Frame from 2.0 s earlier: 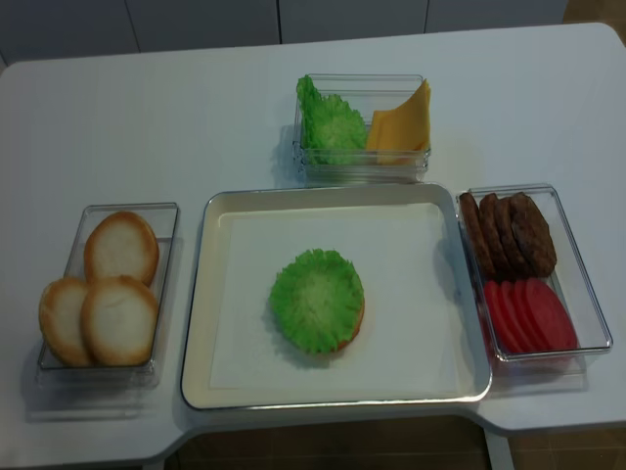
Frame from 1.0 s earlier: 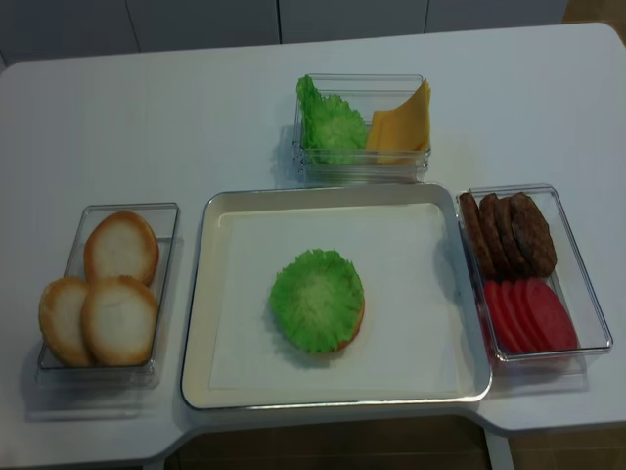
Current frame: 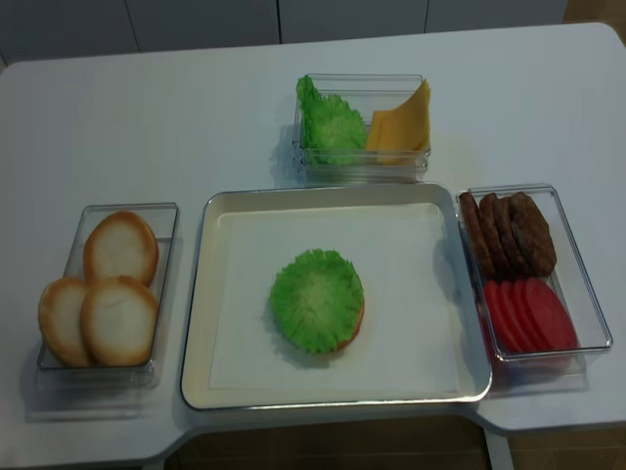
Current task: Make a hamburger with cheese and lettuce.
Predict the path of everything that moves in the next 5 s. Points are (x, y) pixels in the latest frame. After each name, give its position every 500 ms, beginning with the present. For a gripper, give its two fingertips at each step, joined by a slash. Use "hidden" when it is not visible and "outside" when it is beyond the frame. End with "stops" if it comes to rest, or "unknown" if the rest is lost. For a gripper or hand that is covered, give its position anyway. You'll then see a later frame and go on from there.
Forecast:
red tomato slice: (516, 316) (516, 316) (516, 316) (516, 316) (516, 316) (516, 316) (516, 316) (517, 316) (517, 316) (515, 310) (513, 303)
black robot gripper: outside outside (603, 292)/(624, 294) (540, 308)/(560, 307) (498, 325)/(517, 321) (493, 324)/(512, 318) (498, 321)/(517, 316) (504, 319)/(516, 316) (505, 319)/(515, 316) (507, 305)/(519, 302) (510, 286)/(524, 284)

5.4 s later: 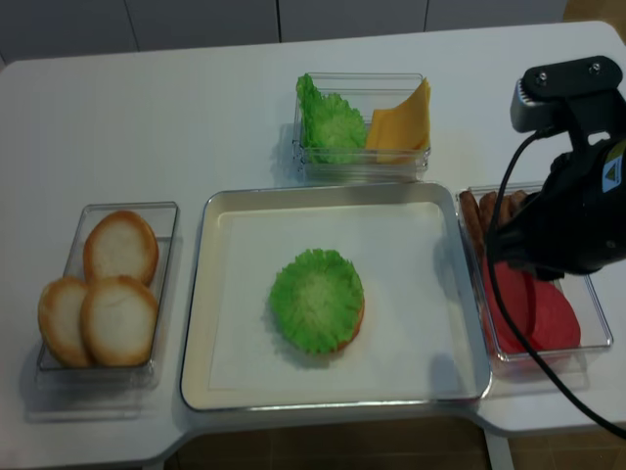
red tomato slice: (511, 297) (453, 277) (396, 257) (362, 246) (357, 246) (353, 246) (351, 255) (350, 262) (326, 290) stops
black robot gripper: (513, 271)/(528, 269) (451, 252)/(466, 250) (390, 233)/(404, 230) (353, 224)/(366, 221) (347, 228)/(359, 224) (340, 232)/(351, 228) (336, 243)/(347, 238) (333, 250)/(343, 245) (322, 260)/(344, 247) (341, 261)/(365, 246) (404, 247)/(431, 235)

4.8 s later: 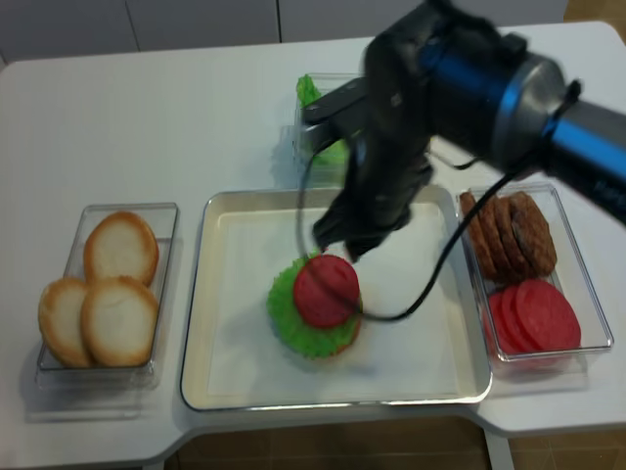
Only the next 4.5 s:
black robot gripper: (353, 261)/(378, 246) (481, 226)/(510, 220) outside outside outside outside outside outside outside outside

